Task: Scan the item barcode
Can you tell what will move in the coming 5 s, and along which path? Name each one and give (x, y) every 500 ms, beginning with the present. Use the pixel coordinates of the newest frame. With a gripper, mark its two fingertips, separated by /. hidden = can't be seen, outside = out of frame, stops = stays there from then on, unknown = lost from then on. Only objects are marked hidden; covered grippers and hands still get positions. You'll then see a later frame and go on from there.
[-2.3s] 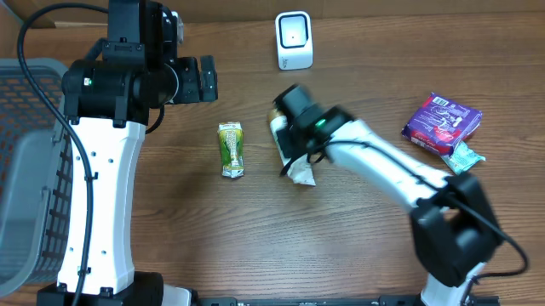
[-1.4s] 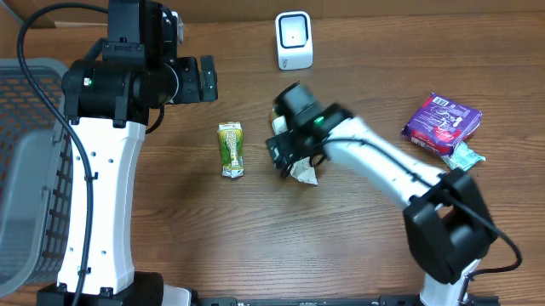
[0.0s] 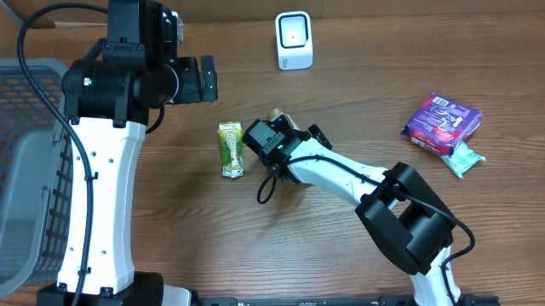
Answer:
white tube with gold cap: (292, 148) (293, 147) (293, 145) (292, 143) (312, 133) (313, 141) (302, 152) (297, 156) (297, 156) (295, 156) (287, 156)
right gripper: (283, 167)/(318, 133) (286, 161)/(311, 138) (287, 156)/(306, 140) (286, 153)/(303, 140) (305, 144)/(322, 133) (300, 149)/(321, 139) (280, 160)/(309, 146) (299, 146)/(319, 131) (318, 147)/(328, 134) (305, 160)/(315, 154) (291, 167)/(299, 160)

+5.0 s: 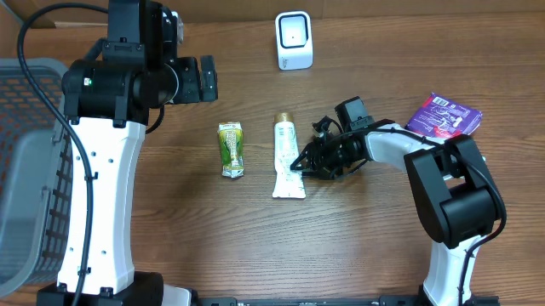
white tube with gold cap: (287, 156) (283, 150) (287, 149) (299, 152) (311, 155) (313, 155) (309, 153) (309, 155) (315, 118) (313, 107) (317, 77)
right gripper: (291, 167)/(299, 161) (288, 161)/(295, 156) (290, 159)/(296, 155) (297, 160)/(303, 156) (304, 161)/(310, 158) (305, 158)/(311, 156) (305, 153)/(311, 152) (306, 154)/(312, 153) (310, 119)/(315, 122) (308, 109)/(313, 113) (311, 82)/(317, 88)

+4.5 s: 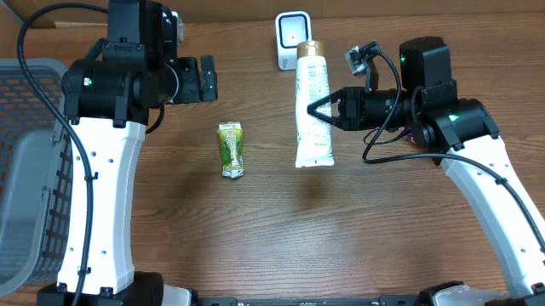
white tube with gold cap: (313, 106) (318, 75) (330, 38) (321, 32) (318, 37) (321, 29) (327, 42) (365, 72) (390, 101) (408, 125) (410, 133)
purple package: (442, 123) (442, 123) (442, 123) (442, 123) (442, 123) (442, 123) (442, 123) (442, 123) (442, 123) (458, 137) (468, 145)
light teal packet: hidden (460, 156) (460, 156) (460, 156) (460, 156) (460, 156) (460, 156) (460, 156) (460, 156) (471, 169) (481, 180)
right gripper: (307, 109)/(313, 112) (312, 80)/(318, 87) (335, 37)/(330, 46) (325, 32)/(320, 41) (322, 37)/(317, 44) (325, 28)/(320, 37) (329, 43)/(327, 50) (359, 77)/(365, 80) (377, 101)/(386, 108) (393, 117)/(404, 128) (381, 105)/(398, 116)

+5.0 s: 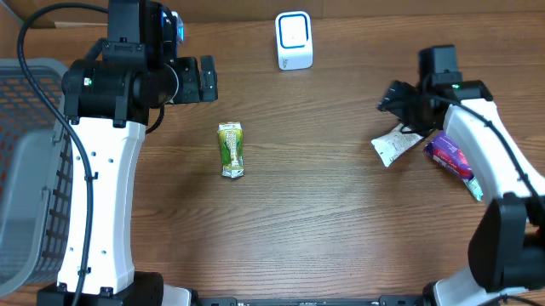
green snack packet: (231, 150) (231, 150) (231, 150) (231, 150) (231, 150) (231, 150) (250, 144) (281, 134) (312, 125) (317, 132) (322, 139)
right gripper: (381, 105)/(398, 116) (310, 119)/(319, 126) (269, 133)/(275, 139) (246, 149)/(252, 154) (232, 157)/(239, 162) (229, 159)/(236, 163) (247, 154)/(256, 156) (277, 146)/(290, 145) (307, 139)/(324, 133) (311, 138)/(325, 133) (316, 137)/(327, 133)

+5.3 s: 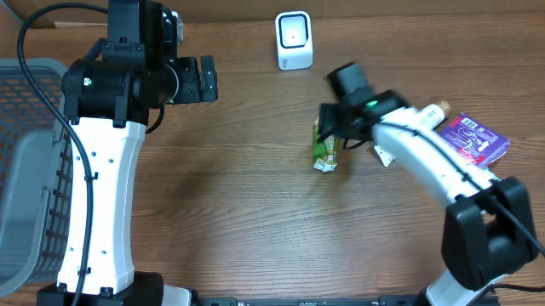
green snack packet: (325, 144) (324, 142) (325, 142) (342, 151) (327, 153) (324, 155) (319, 158) (318, 159) (319, 156) (319, 153) (315, 157)
right gripper: (319, 136)/(328, 133) (320, 135)/(328, 135) (323, 135)/(329, 137) (325, 153)/(344, 144) (305, 162)/(318, 143) (298, 159)/(311, 139) (299, 158)/(346, 148) (302, 167)/(347, 156) (305, 164)/(337, 151) (304, 161)/(327, 147) (293, 160)/(322, 146)

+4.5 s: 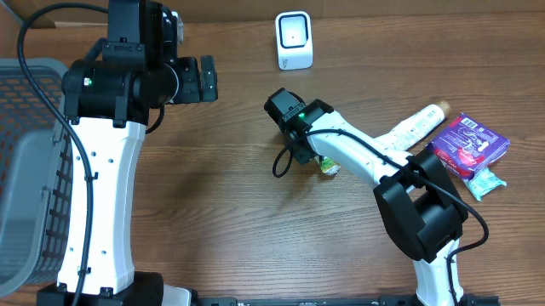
green snack packet: (319, 153) (315, 157) (311, 161) (307, 165) (306, 165) (309, 173) (312, 179) (312, 179) (306, 169) (300, 159) (300, 130)
right gripper: (304, 161)/(327, 147) (293, 160)/(322, 146) (283, 160)/(318, 144) (272, 159)/(313, 143) (266, 150)/(307, 134) (282, 147)/(320, 135) (300, 148)/(333, 138) (326, 162)/(344, 150) (317, 159)/(331, 153) (308, 156)/(318, 155) (307, 132)/(313, 136)

